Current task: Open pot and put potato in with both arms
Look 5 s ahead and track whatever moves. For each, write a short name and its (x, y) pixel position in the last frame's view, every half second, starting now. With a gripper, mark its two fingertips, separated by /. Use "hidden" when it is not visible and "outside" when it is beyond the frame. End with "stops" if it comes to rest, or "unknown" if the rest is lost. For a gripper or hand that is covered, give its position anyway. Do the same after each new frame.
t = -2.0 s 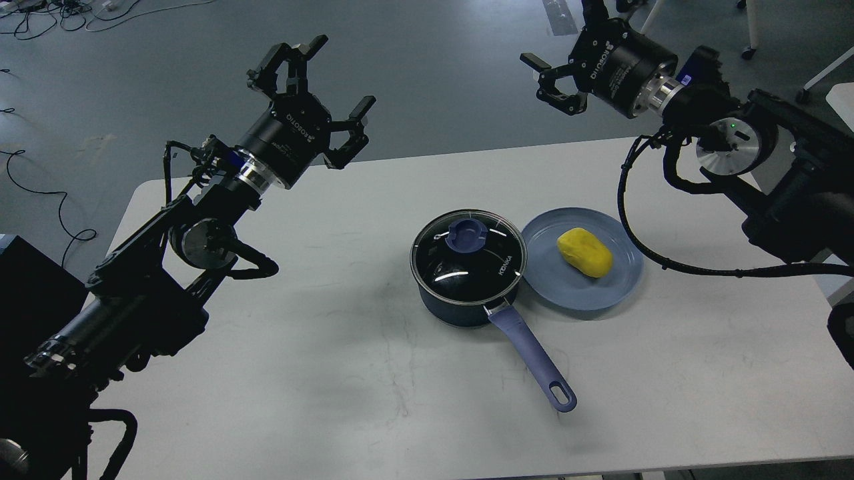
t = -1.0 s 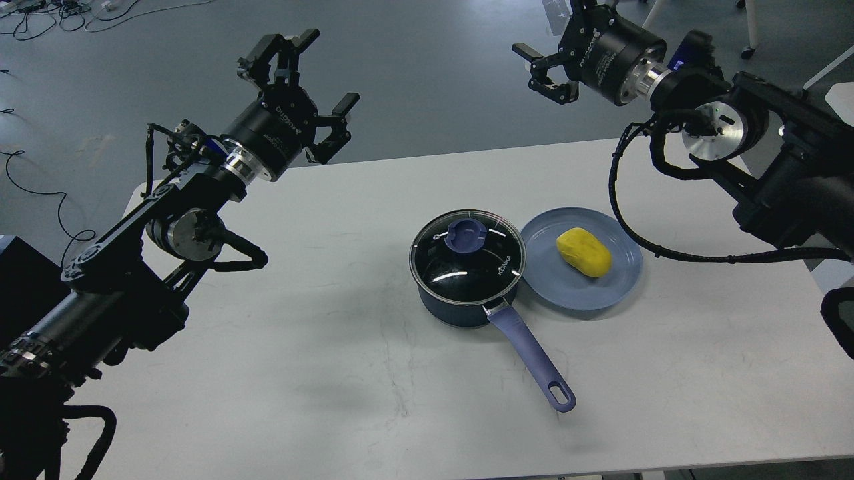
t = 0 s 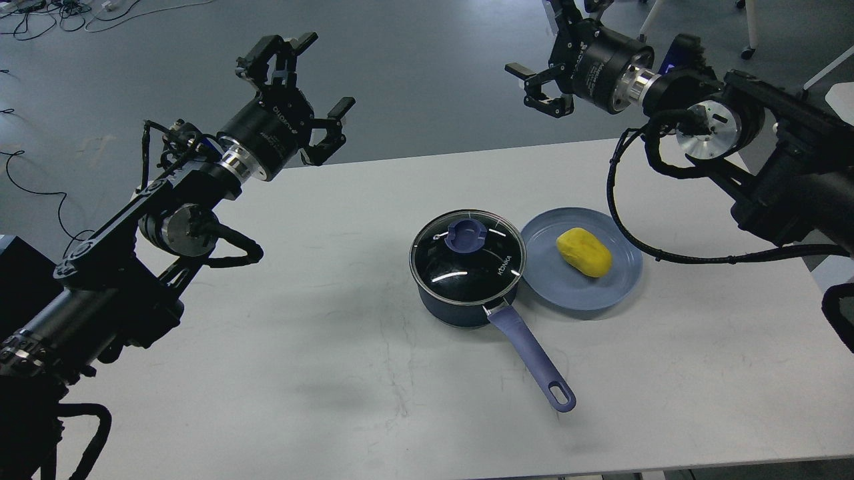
robot's left gripper: (312, 33)/(350, 92) (320, 52)/(352, 111) outside/(349, 59) (414, 87)/(375, 78) (460, 205)/(425, 160) (476, 238)/(442, 196) (493, 249)/(459, 209) (500, 245)/(464, 207) (488, 253)/(453, 215) (490, 267)/(457, 227) (493, 261)/(463, 228)
robot's right gripper: outside/(505, 61) (525, 2)/(507, 73) outside/(541, 59) outside/(578, 55) outside/(597, 57) (651, 11)/(618, 75) (657, 35)/(625, 96) (661, 41)/(630, 101) (661, 44)/(630, 104) stops

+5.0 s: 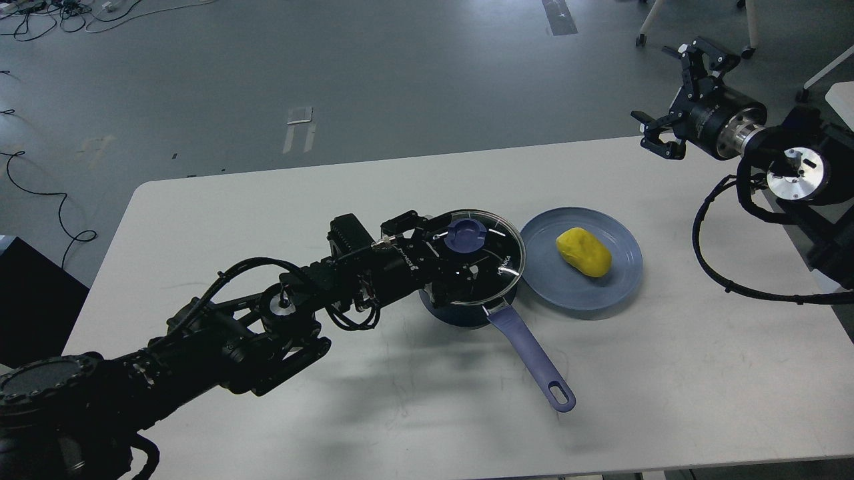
glass lid with blue knob: (467, 256) (463, 249) (468, 237) (474, 228) (436, 204) (377, 219) (334, 257) (312, 282) (317, 290) (319, 296) (318, 297)
robot's left gripper: (493, 263)/(461, 227) (483, 248)/(466, 230) (488, 234)/(470, 216) (492, 223)/(474, 204) (454, 198)/(435, 182) (385, 185)/(366, 175) (333, 247)/(315, 240) (319, 271)/(298, 264) (337, 287)/(300, 275) (333, 264)/(295, 255) (294, 83)/(258, 92)
robot's right gripper: (662, 48)/(632, 108) (666, 51)/(636, 111) (667, 53)/(637, 112) (670, 54)/(640, 113) (669, 60)/(640, 118) (660, 71)/(632, 128) (659, 71)/(631, 129) (658, 72)/(631, 129) (663, 72)/(636, 129) (664, 73)/(636, 130) (666, 39)/(637, 99)

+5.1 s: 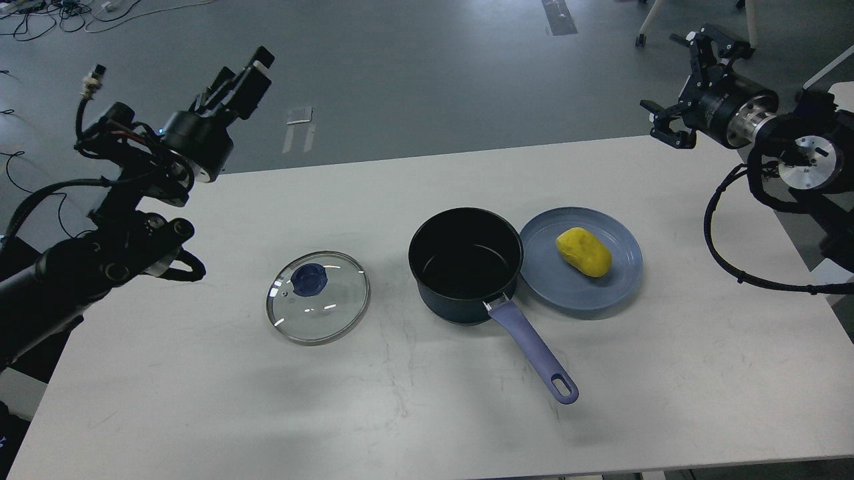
yellow potato: (584, 252) (584, 252) (584, 252) (584, 252) (584, 252) (585, 252) (587, 252) (587, 249) (578, 242) (528, 199) (483, 200)
robot's left gripper: (270, 50)/(240, 70) (284, 19)/(313, 84) (255, 25)/(300, 85) (250, 32)/(296, 89) (236, 16)/(290, 72) (225, 15)/(281, 71) (206, 7)/(264, 64) (199, 8)/(260, 63) (202, 10)/(261, 65) (202, 7)/(262, 62) (196, 3)/(258, 58)
robot's right gripper: (671, 36)/(641, 97) (600, 26)/(601, 87) (563, 77)/(597, 96) (599, 138)/(639, 140) (597, 210)/(635, 198) (578, 235)/(611, 221) (575, 253)/(606, 238) (578, 257)/(592, 249) (573, 228)/(584, 222) (532, 151)/(543, 143) (475, 211)/(485, 202)

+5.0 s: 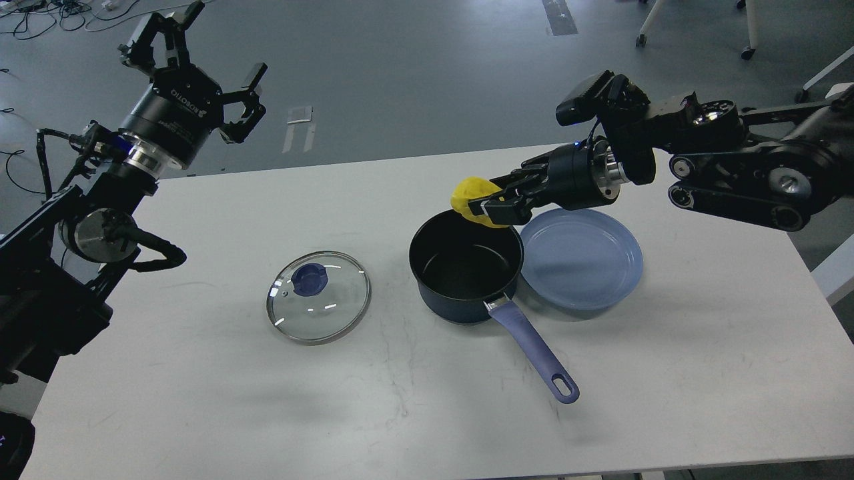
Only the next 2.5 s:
yellow potato: (482, 203) (472, 250) (450, 271) stops
robot's left gripper: (195, 2)/(257, 58) (180, 1)/(244, 57) (191, 6)/(253, 61) (225, 15)/(282, 70) (254, 33)/(304, 89) (252, 51)/(302, 103)
robot's right gripper: (475, 214)/(484, 205) (458, 253)/(489, 223) (450, 213)/(485, 196) (509, 6)/(516, 67) (568, 27)/(547, 92) (551, 58)/(531, 120)

